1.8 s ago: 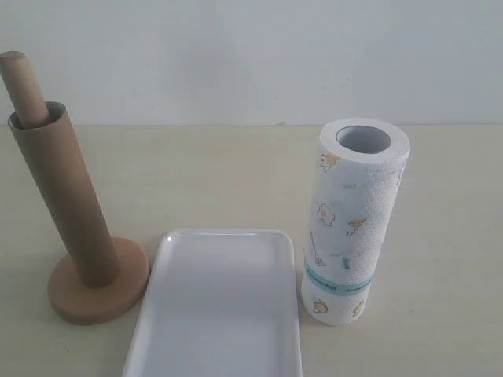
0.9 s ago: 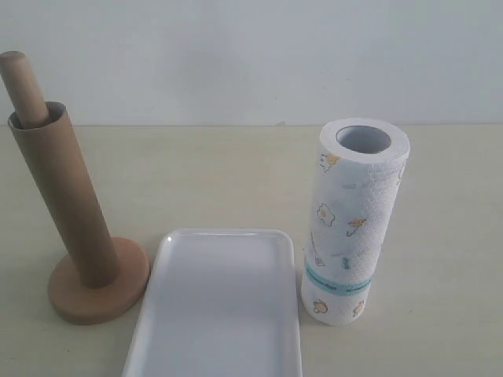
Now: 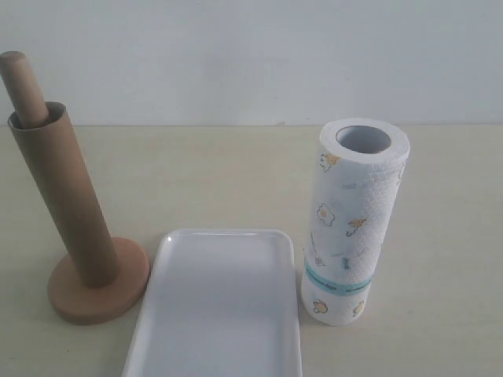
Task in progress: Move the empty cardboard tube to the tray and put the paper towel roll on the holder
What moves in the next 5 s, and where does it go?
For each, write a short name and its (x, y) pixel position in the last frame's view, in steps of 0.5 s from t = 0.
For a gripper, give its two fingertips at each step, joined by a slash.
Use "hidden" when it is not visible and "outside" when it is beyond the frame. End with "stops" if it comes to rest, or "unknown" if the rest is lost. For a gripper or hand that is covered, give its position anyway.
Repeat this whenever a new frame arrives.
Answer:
brown cardboard tube: (69, 198) (69, 198) (69, 198) (69, 198) (69, 198) (69, 198) (69, 198) (69, 198) (69, 197) (66, 181) (41, 114)
left gripper: outside outside outside outside (54, 231)/(8, 216) (83, 199)/(8, 181) (105, 181)/(32, 161) (115, 172)/(51, 154) (111, 165)/(52, 150) (94, 145)/(47, 136) (53, 68)/(16, 71)

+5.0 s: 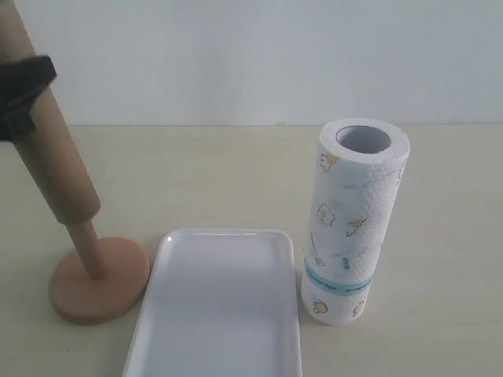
brown cardboard tube: (41, 114) hidden (39, 67) (100, 182) (171, 264) (212, 272) (217, 278) (221, 284) (226, 286) (235, 308) (233, 307)
left gripper: (53, 68)/(16, 71) outside outside (185, 180)/(157, 188) (211, 180)/(194, 192) (245, 182)/(243, 199) (243, 187)/(244, 208) (240, 192)/(245, 217) (242, 192)/(248, 218) (244, 192)/(254, 219) outside

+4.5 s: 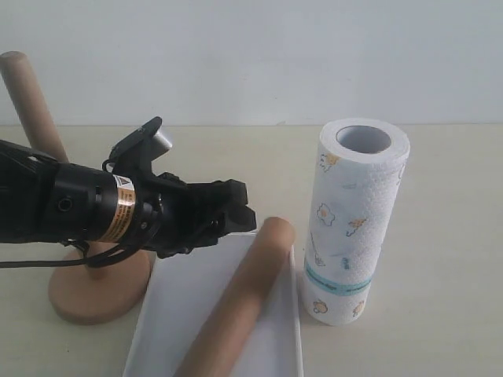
brown cardboard tube: (235, 308) (233, 307) (231, 307) (227, 306) (211, 306) (220, 306) (222, 306) (220, 306) stops

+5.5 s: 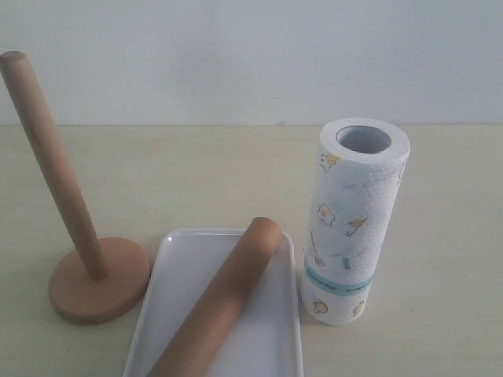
printed paper towel roll: (351, 222) (351, 222) (351, 222) (351, 222) (351, 222) (351, 222) (351, 222) (351, 222) (349, 223) (358, 214) (399, 135)
right gripper: outside outside outside outside (401, 280)/(425, 265) (384, 272)/(418, 252) (357, 258)/(407, 230) (330, 244)/(395, 208) (310, 233)/(377, 198) (314, 219)/(376, 190) (346, 143)/(420, 124)

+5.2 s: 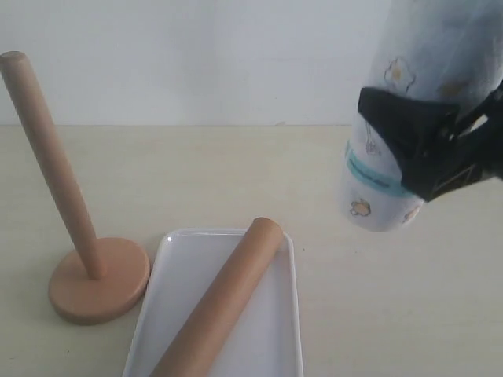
brown cardboard tube: (218, 305) (218, 305) (218, 305) (218, 305) (218, 305) (218, 305) (218, 305) (225, 304) (234, 304) (236, 303) (230, 300)
printed paper towel roll: (420, 90) (218, 37) hidden (12, 12) (15, 15) (22, 16) (27, 28) (45, 79) (66, 137) (49, 148) (60, 159)
wooden paper towel holder: (76, 214) (76, 214) (76, 214) (76, 214) (76, 214) (76, 214) (76, 214) (83, 206) (91, 196) (68, 207) (79, 200)
white rectangular tray: (218, 310) (218, 310) (218, 310) (218, 310) (218, 310) (218, 310) (218, 310) (223, 310) (230, 310) stops
right gripper: (362, 101)/(444, 86) outside outside outside outside outside outside outside (28, 171)/(88, 140) (2, 157)/(67, 130) (12, 171)/(77, 141)

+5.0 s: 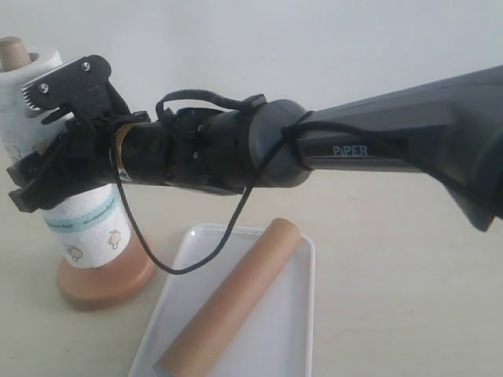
printed paper towel roll: (60, 159) (55, 167) (68, 175) (88, 174) (59, 216) (75, 203) stops
wooden paper towel holder: (79, 200) (75, 204) (80, 202) (89, 197) (72, 225) (81, 221) stops
right gripper: (12, 171)/(77, 141) (6, 182)/(72, 151) (23, 184)/(83, 156) (35, 143)/(106, 130) (0, 196)/(75, 169) (0, 149)/(90, 130) (0, 98)/(75, 79) outside outside outside outside

